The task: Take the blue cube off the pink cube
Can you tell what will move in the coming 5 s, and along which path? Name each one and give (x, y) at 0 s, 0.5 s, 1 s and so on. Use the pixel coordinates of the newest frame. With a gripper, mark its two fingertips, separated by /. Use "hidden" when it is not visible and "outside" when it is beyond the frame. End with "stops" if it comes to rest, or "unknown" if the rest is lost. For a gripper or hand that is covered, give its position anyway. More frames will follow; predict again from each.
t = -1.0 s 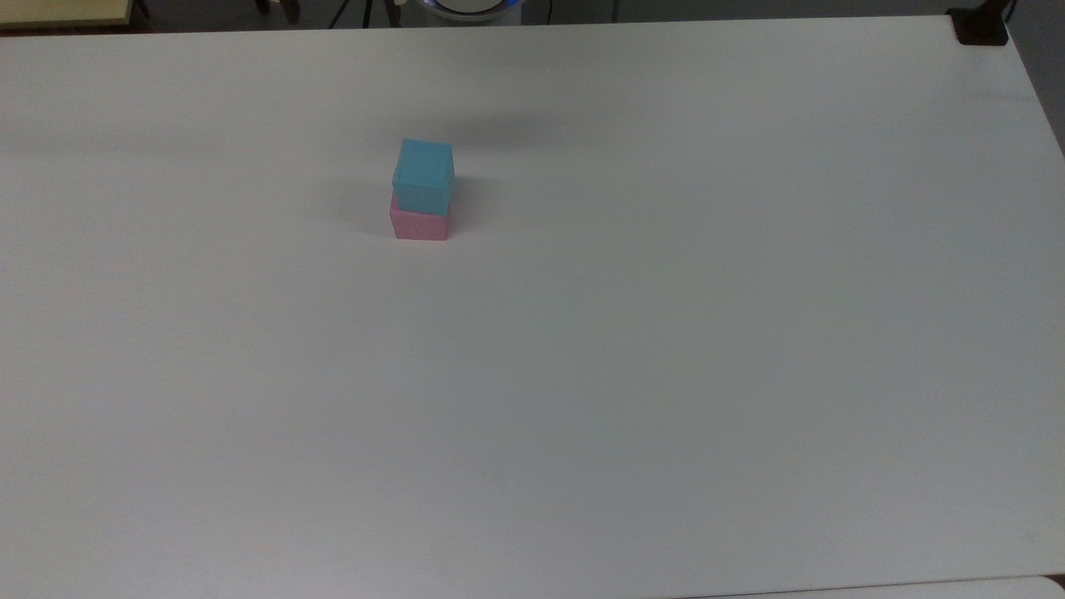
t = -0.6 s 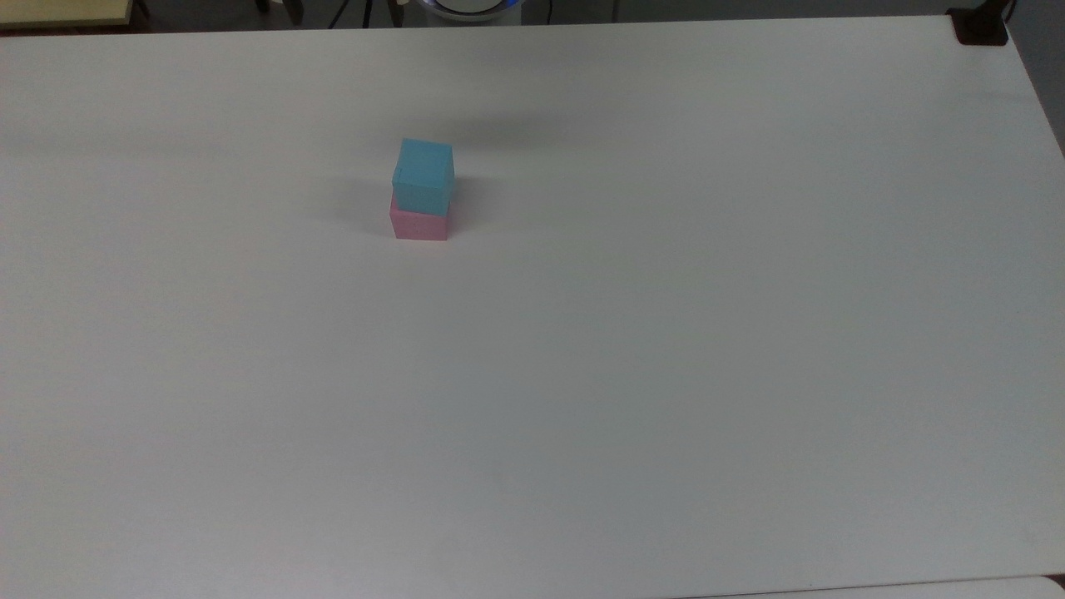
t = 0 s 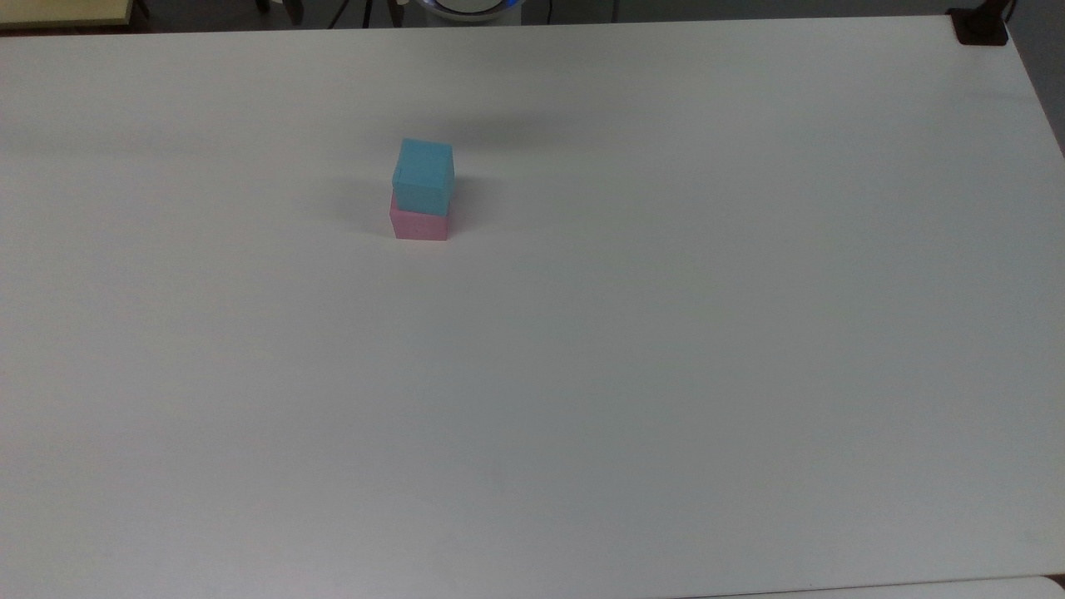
blue cube: (423, 176) (423, 176) (423, 176) (423, 176) (423, 176) (423, 176) (423, 176) (416, 175) (359, 152) (233, 111) (190, 130)
black robot gripper: (296, 23)/(396, 27) (292, 34)/(394, 24) (307, 72)/(400, 61) (344, 132)/(430, 130) (363, 153)/(446, 155) (377, 161)/(454, 163) (386, 168)/(452, 170) (389, 168)/(442, 170) (330, 144)/(387, 147) (201, 103)/(258, 103) (158, 118)/(213, 122)

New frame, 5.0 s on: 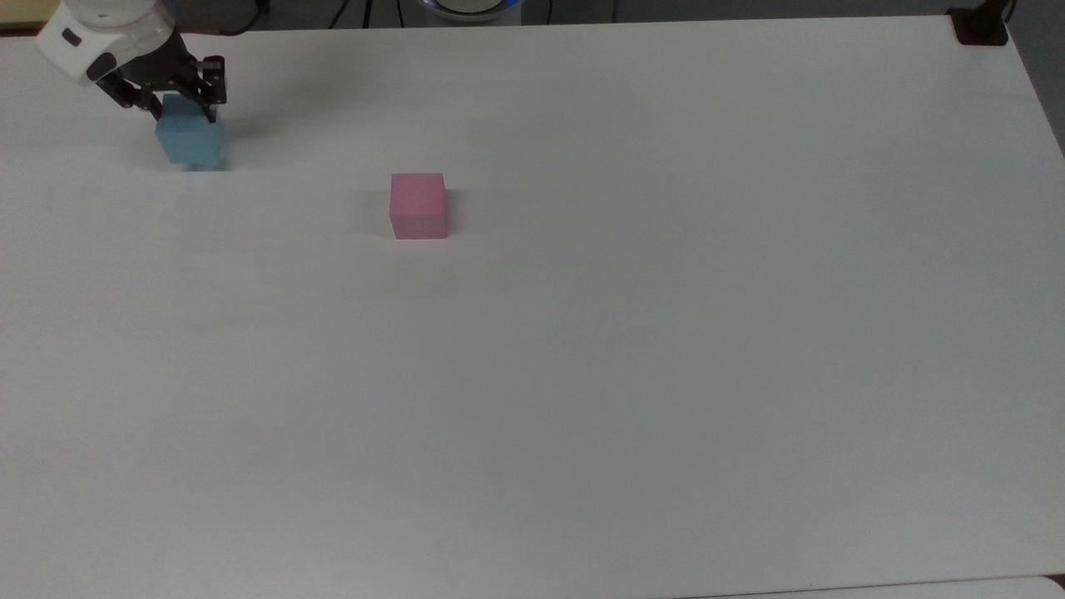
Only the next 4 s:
black robot gripper: (158, 118)/(213, 121) (156, 129)/(211, 132) (126, 106)/(200, 108) (143, 56)/(226, 65) (233, 22)/(321, 42) (281, 16)/(380, 19) (286, 50)/(389, 52) (291, 59)/(394, 63) (295, 57)/(398, 60)

